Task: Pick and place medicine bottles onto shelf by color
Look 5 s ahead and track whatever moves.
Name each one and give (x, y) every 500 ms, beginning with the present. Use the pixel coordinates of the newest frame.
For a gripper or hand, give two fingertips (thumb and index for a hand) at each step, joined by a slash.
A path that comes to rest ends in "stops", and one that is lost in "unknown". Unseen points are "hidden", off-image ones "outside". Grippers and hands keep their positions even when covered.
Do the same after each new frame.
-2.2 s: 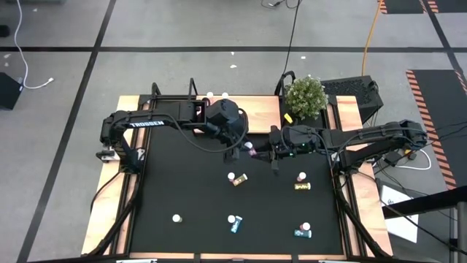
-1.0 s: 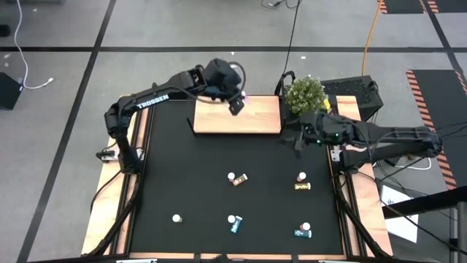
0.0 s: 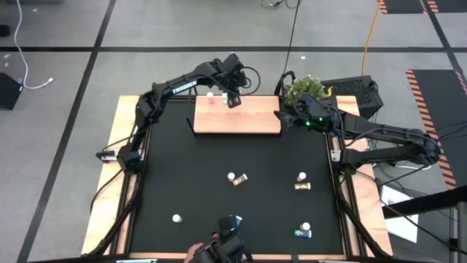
left gripper: (239, 98)/(233, 94) (239, 99)/(233, 95) (239, 100)/(233, 96) (239, 100)/(233, 96) (242, 99)/(232, 93) (241, 119)/(234, 110) (240, 148)/(238, 138) (238, 178)/(242, 165) (226, 186)/(231, 172) (214, 193)/(220, 179) (225, 190)/(231, 177)
right gripper: (278, 124)/(274, 111) (278, 123)/(274, 110) (278, 123)/(274, 110) (278, 123)/(274, 110) (278, 123)/(274, 110) (278, 138)/(275, 124) (278, 161)/(276, 147) (278, 184)/(278, 169) (270, 188)/(273, 172) (263, 191)/(269, 176) (289, 194)/(286, 180)

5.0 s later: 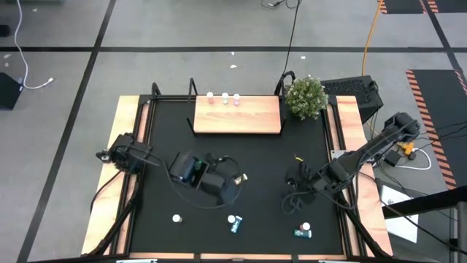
yellow medicine bottle: (240, 180) (240, 180) (240, 180) (240, 180) (241, 182) (245, 183) (246, 183) (245, 183) (255, 180) (257, 171) (259, 162)
left gripper: (225, 190)/(231, 177) (234, 171)/(238, 157) (228, 159)/(231, 145) (223, 157)/(226, 143) (223, 157)/(225, 143) (224, 156)/(227, 143) (225, 151)/(226, 137) (223, 148)/(224, 134) (221, 148)/(222, 134) (222, 147)/(223, 133) (231, 149)/(233, 135)
right gripper: (289, 194)/(286, 180) (259, 193)/(263, 180) (244, 186)/(243, 173) (242, 185)/(239, 176) (243, 186)/(241, 178) (251, 173)/(251, 167) (246, 182)/(245, 174) (243, 186)/(244, 178) (253, 184)/(255, 176) (257, 176)/(259, 168) (259, 166)/(261, 159)

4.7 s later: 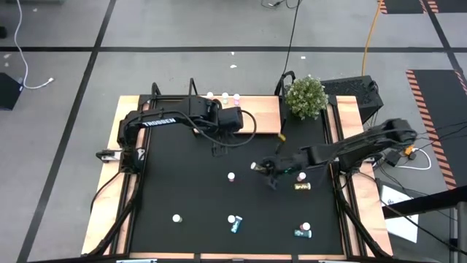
yellow medicine bottle: (257, 167) (261, 158) (264, 150) (265, 149) (265, 147) (264, 145) (254, 115) (250, 97) stops
left gripper: (223, 147)/(223, 133) (237, 151)/(239, 136) (249, 154)/(253, 139) (252, 153)/(256, 138) (258, 150)/(260, 137) (261, 147)/(263, 140) (254, 116)/(252, 110) (251, 98)/(247, 93) stops
right gripper: (257, 172)/(259, 164) (260, 163)/(263, 156) (263, 155)/(266, 149) (263, 154)/(267, 148) (263, 152)/(267, 145) (263, 151)/(267, 143) (271, 144)/(273, 133) (277, 136)/(277, 126) (279, 128)/(277, 123) stops

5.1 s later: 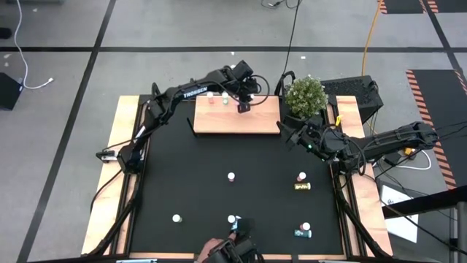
left gripper: (253, 100)/(248, 95) (255, 101)/(245, 94) (254, 98)/(244, 90) (252, 106)/(244, 95) (242, 141)/(242, 128) (228, 177)/(233, 164) (222, 186)/(227, 173) (215, 195)/(222, 182) (213, 199)/(221, 186) (218, 195)/(224, 182) (223, 191)/(228, 178)
right gripper: (279, 127)/(277, 121) (279, 127)/(277, 121) (276, 129)/(278, 122) (270, 147)/(274, 137) (266, 180)/(267, 169) (271, 194)/(270, 182) (283, 193)/(282, 182) (294, 192)/(294, 181) (301, 190)/(301, 180) (302, 186)/(302, 176) (302, 182)/(304, 173)
human hand: (223, 244)/(233, 233) (223, 243)/(232, 231) (228, 252)/(229, 237) (232, 257)/(228, 240) outside outside outside outside outside outside outside

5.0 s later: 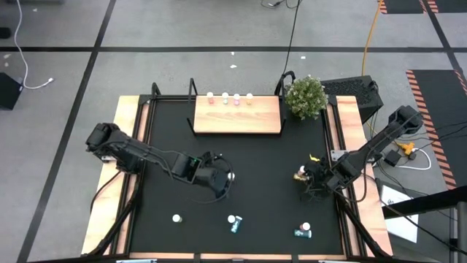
yellow medicine bottle: (301, 178) (298, 183) (297, 187) (297, 188) (296, 192) stops
red medicine bottle: (302, 171) (302, 171) (302, 171) (300, 173) (289, 170) (273, 168) (266, 167) (265, 165) (266, 155) (271, 144) (274, 138)
left gripper: (223, 191)/(228, 178) (223, 187)/(228, 174) (224, 184)/(229, 171) (229, 181)/(234, 167) (252, 168)/(255, 154) (265, 168)/(267, 154) (264, 171)/(267, 157) (264, 169)/(267, 156) (268, 159)/(270, 145) (273, 146)/(274, 135) (276, 139)/(276, 129)
right gripper: (302, 182)/(304, 173) (301, 181)/(304, 170) (300, 179)/(304, 169) (298, 179)/(302, 171) (287, 175)/(291, 168) (270, 173)/(275, 166) (263, 172)/(267, 165) (262, 170)/(267, 163) (263, 161)/(268, 154) (269, 152)/(274, 144) (273, 147)/(277, 138)

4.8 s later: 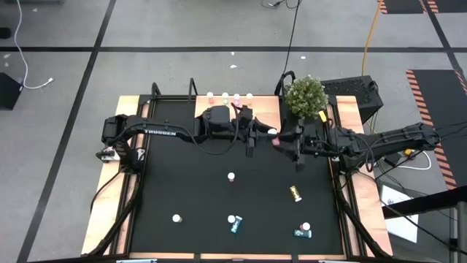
red medicine bottle: (274, 137) (274, 138) (274, 148) (273, 147) (272, 143) (269, 147) (269, 146) (270, 145) (271, 142) (272, 137) (271, 134)
left gripper: (276, 138)/(277, 129) (275, 140)/(276, 130) (274, 147)/(278, 135) (271, 150)/(275, 138) (270, 149)/(273, 137) (265, 148)/(267, 141) (264, 147)/(266, 139) (265, 145)/(267, 137) (266, 142)/(268, 135) (268, 137)/(270, 130) (267, 134)/(269, 128)
right gripper: (273, 147)/(277, 138) (273, 147)/(277, 139) (275, 155)/(279, 148) (275, 154)/(279, 147) (274, 150)/(277, 143) (271, 153)/(274, 146) (270, 152)/(274, 145) (271, 151)/(275, 144) (272, 148)/(276, 141) (273, 144)/(276, 136) (274, 142)/(277, 133)

